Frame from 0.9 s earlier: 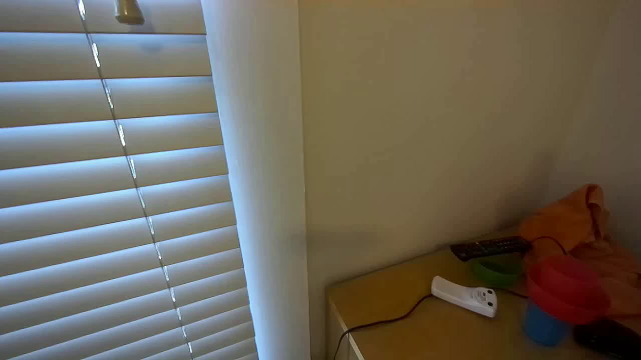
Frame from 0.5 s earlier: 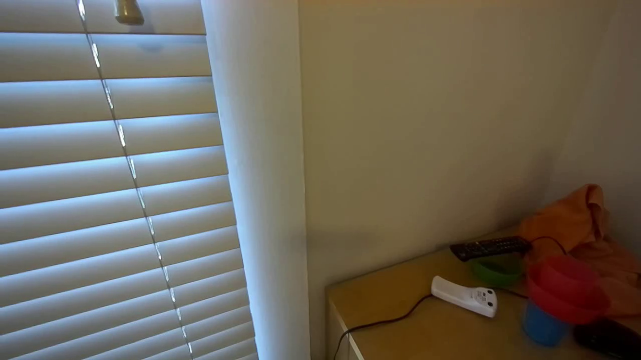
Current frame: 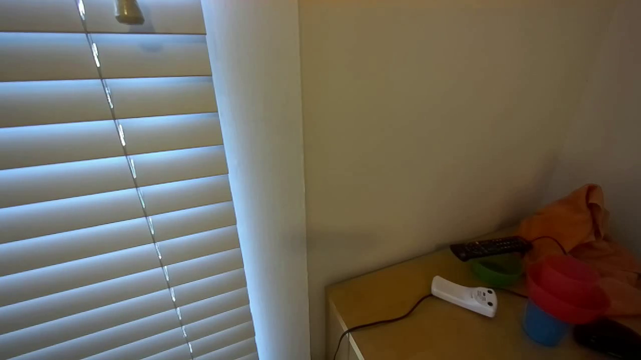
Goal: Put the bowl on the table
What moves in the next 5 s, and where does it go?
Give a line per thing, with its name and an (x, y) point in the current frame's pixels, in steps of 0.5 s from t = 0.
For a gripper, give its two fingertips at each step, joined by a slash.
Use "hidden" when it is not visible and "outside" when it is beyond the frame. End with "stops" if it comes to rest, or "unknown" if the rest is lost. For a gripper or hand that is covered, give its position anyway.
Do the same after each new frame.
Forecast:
red bowl: (568, 294) (568, 294) (568, 294) (568, 294) (568, 294) (566, 293) (558, 289) (550, 284) (531, 278) (485, 266) (477, 268)
red cup: (566, 279) (566, 279) (566, 279) (566, 279) (566, 279) (563, 278) (550, 272) (537, 266) (516, 260) (472, 254) (468, 259)
black robot gripper: outside outside (615, 247)/(640, 279) (606, 254)/(634, 279) (597, 262)/(625, 280) (587, 267)/(614, 279) (575, 265)/(593, 273) (563, 262)/(573, 267) (540, 255)/(544, 258) (487, 235)/(493, 239) (478, 237)/(485, 241)

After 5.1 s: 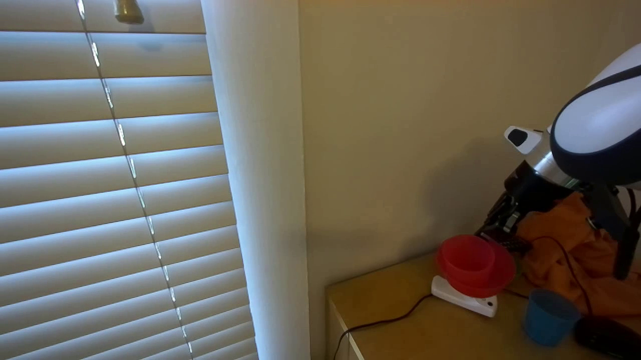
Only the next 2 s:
red bowl: (477, 269) (436, 285) (425, 313) (465, 349) (467, 349)
red cup: (468, 260) (433, 284) (429, 313) (473, 349) (475, 350)
black robot gripper: (478, 237)/(484, 241) (430, 254)/(436, 258) (415, 282)/(420, 286) (450, 314)/(456, 322) (450, 297)/(460, 316)

